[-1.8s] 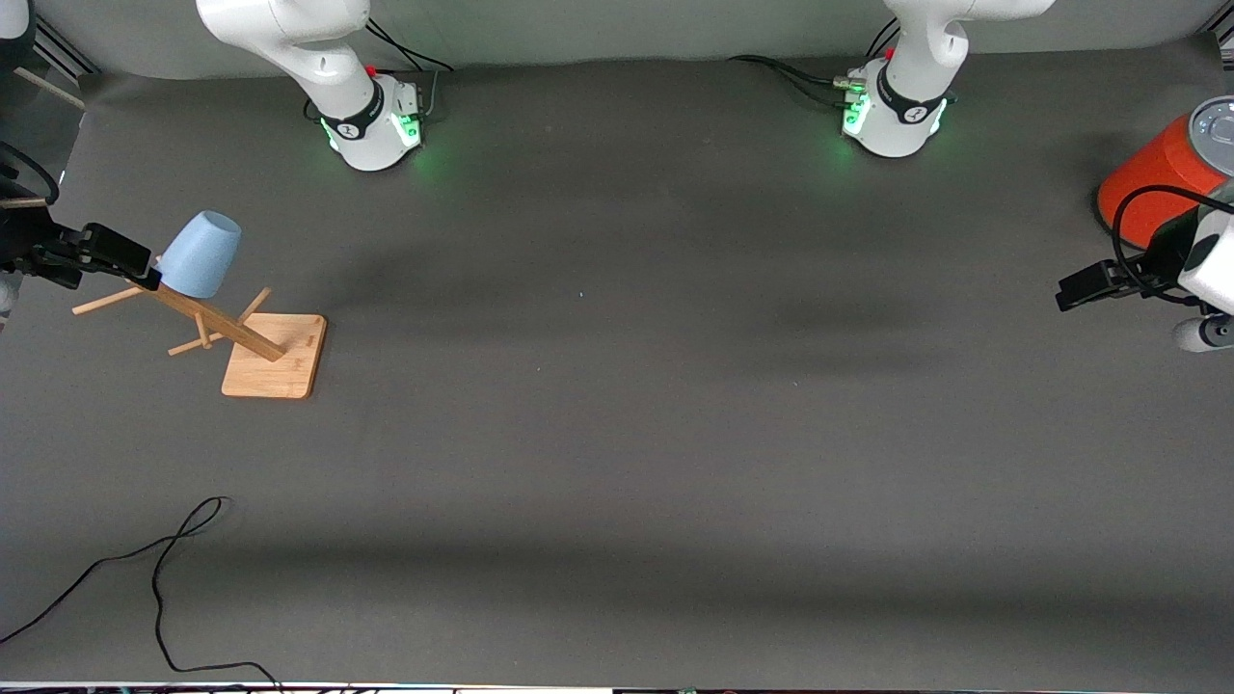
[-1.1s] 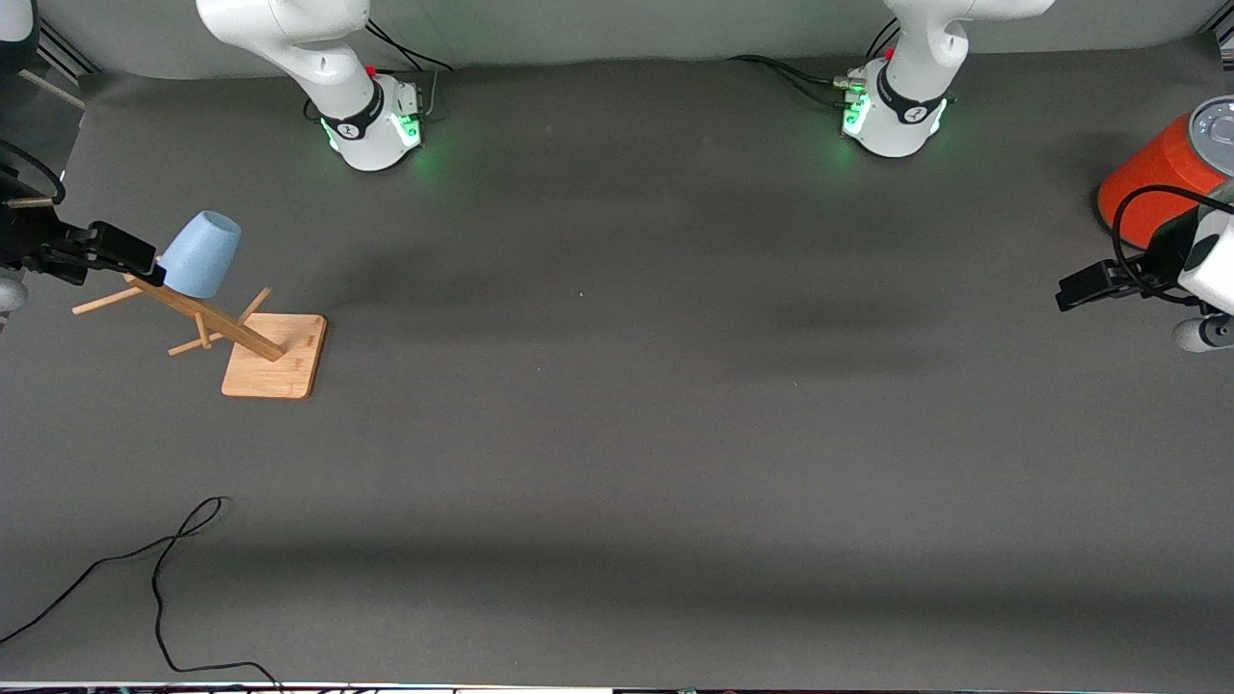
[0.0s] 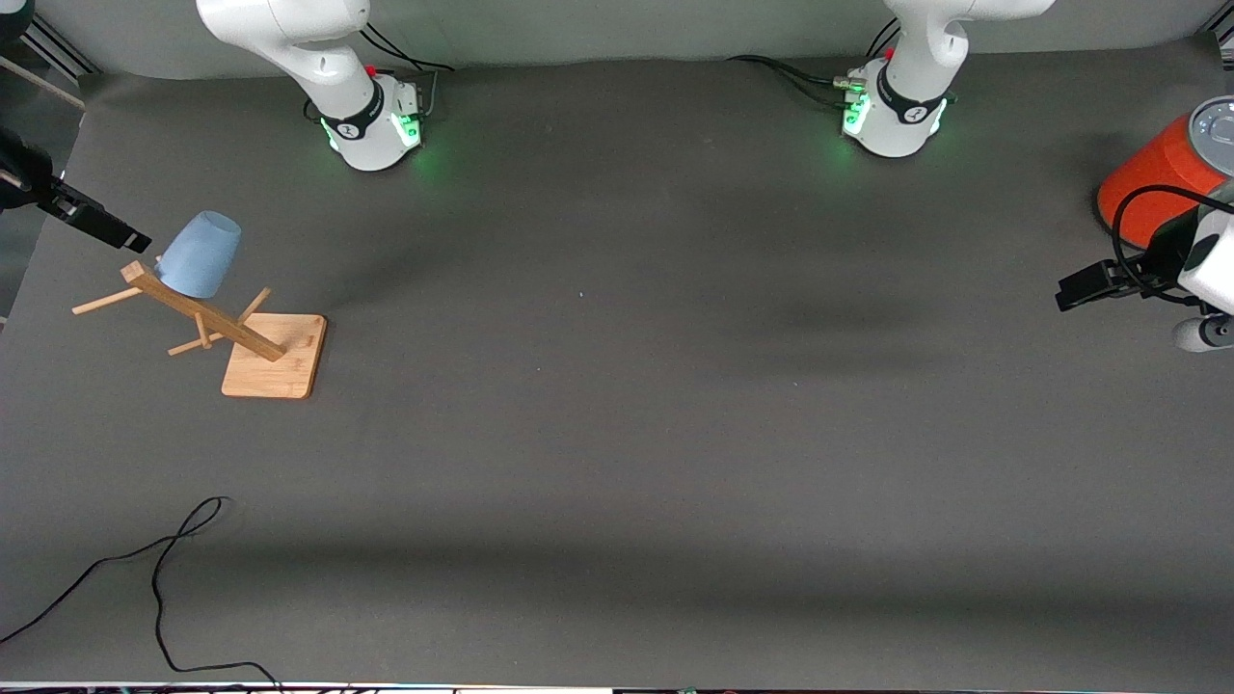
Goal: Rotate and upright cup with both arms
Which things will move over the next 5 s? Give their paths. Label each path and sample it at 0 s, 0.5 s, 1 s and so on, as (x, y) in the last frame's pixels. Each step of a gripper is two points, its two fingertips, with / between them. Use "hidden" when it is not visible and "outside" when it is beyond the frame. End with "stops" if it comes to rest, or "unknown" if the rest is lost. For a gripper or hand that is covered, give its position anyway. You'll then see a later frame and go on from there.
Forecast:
light blue cup: (199, 254) (199, 254) (199, 254) (199, 254) (200, 253) (275, 225) (355, 196) (458, 194) (601, 242) (664, 280) (681, 301)
robot's right gripper: (95, 213)/(144, 245) (126, 215)/(164, 251) (173, 240)/(206, 274) (183, 248)/(212, 279) (186, 248)/(212, 276) (221, 204)/(248, 234) (303, 162)/(328, 197) (457, 179)/(471, 224) (603, 225)/(610, 269) (654, 274)/(658, 312) (670, 285)/(675, 322)

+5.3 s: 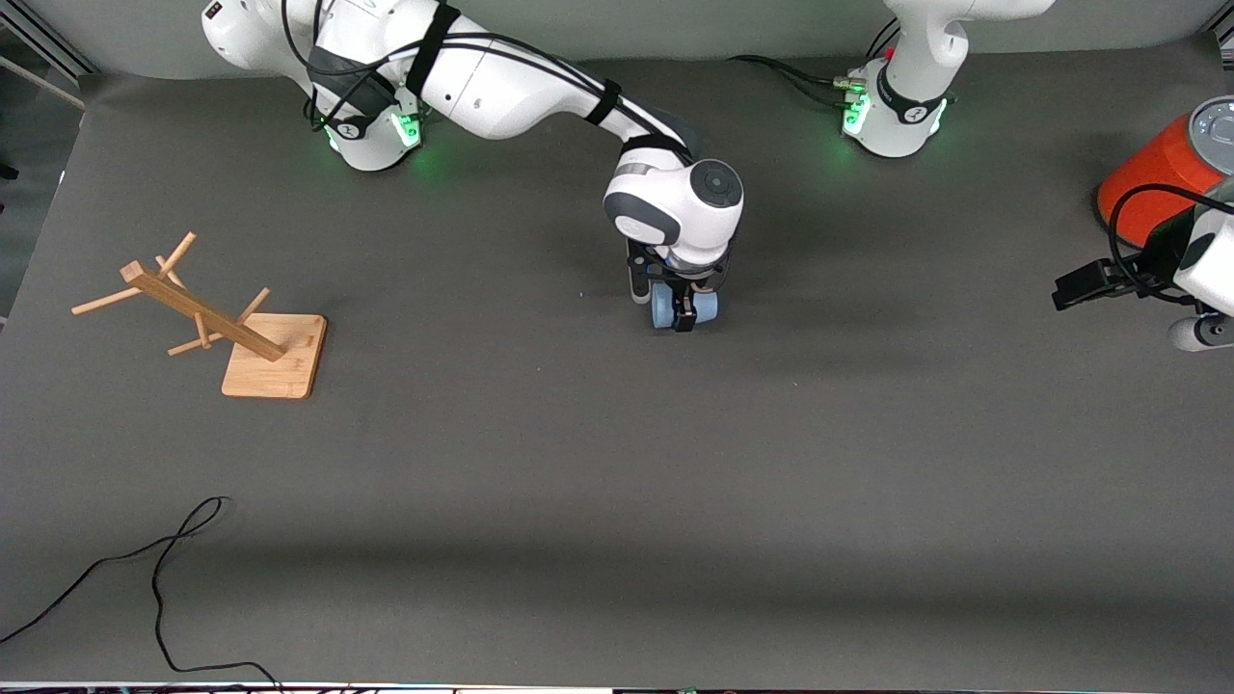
robot's left gripper: (1059, 302)/(1135, 291) (1058, 302)/(1133, 291) (1055, 300)/(1130, 288) (1013, 304)/(1086, 297) (833, 333)/(906, 321) (636, 342)/(695, 326) (628, 336)/(676, 330) (647, 330)/(688, 332) (657, 318)/(693, 321) (682, 312)/(698, 315) (695, 312)/(698, 313)
robot's right gripper: (671, 286)/(676, 326) (676, 286)/(682, 331) (640, 242)/(650, 295) (438, 235)/(469, 296) (232, 257)/(285, 309) (97, 292)/(167, 317) (62, 315)/(141, 317) (57, 315)/(137, 316) (54, 324)/(135, 325) (51, 328)/(133, 327) (80, 319)/(154, 315)

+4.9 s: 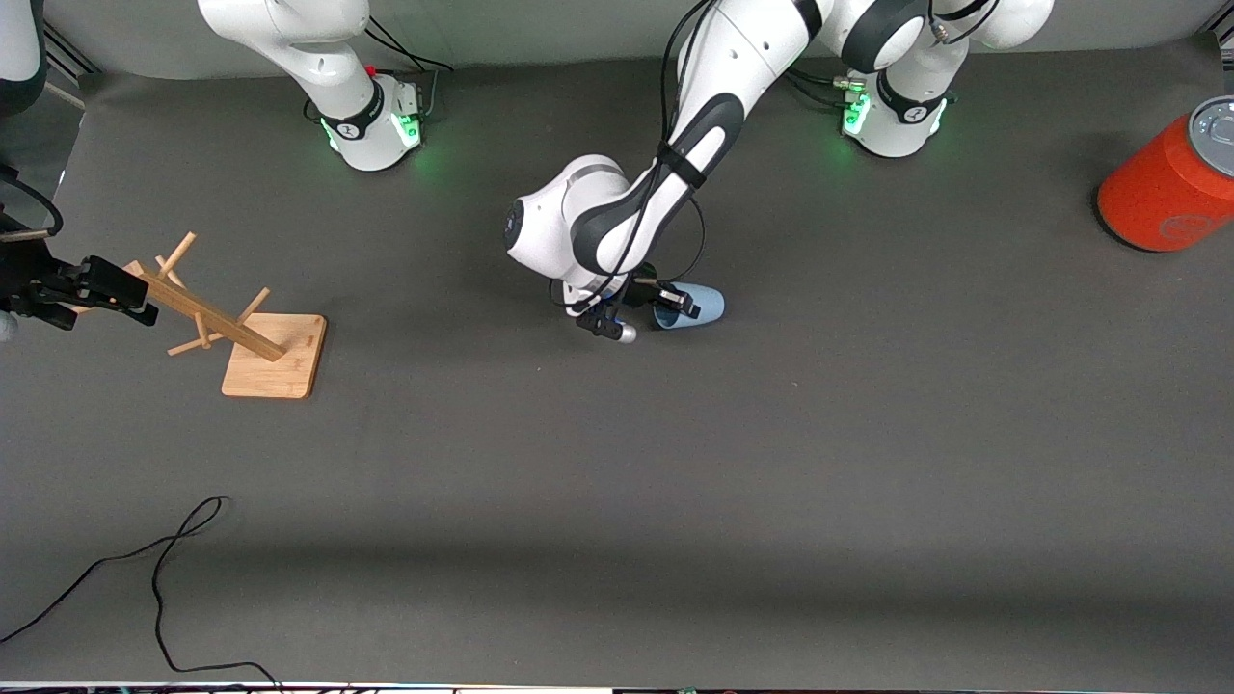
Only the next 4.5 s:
light blue cup: (688, 307) (714, 325) (777, 338) (734, 362) (692, 359) stops
robot's left gripper: (694, 311)/(697, 312) (730, 323)/(734, 323) (809, 338)/(814, 337) (752, 363)/(756, 362) (707, 359)/(711, 358) (697, 366)/(709, 362) (715, 371)/(766, 349) (855, 357)/(919, 332) (1050, 326)/(1121, 303) (1082, 302)/(1156, 281)
robot's right gripper: (76, 322)/(151, 319) (88, 303)/(161, 299) (85, 294)/(159, 290) stops

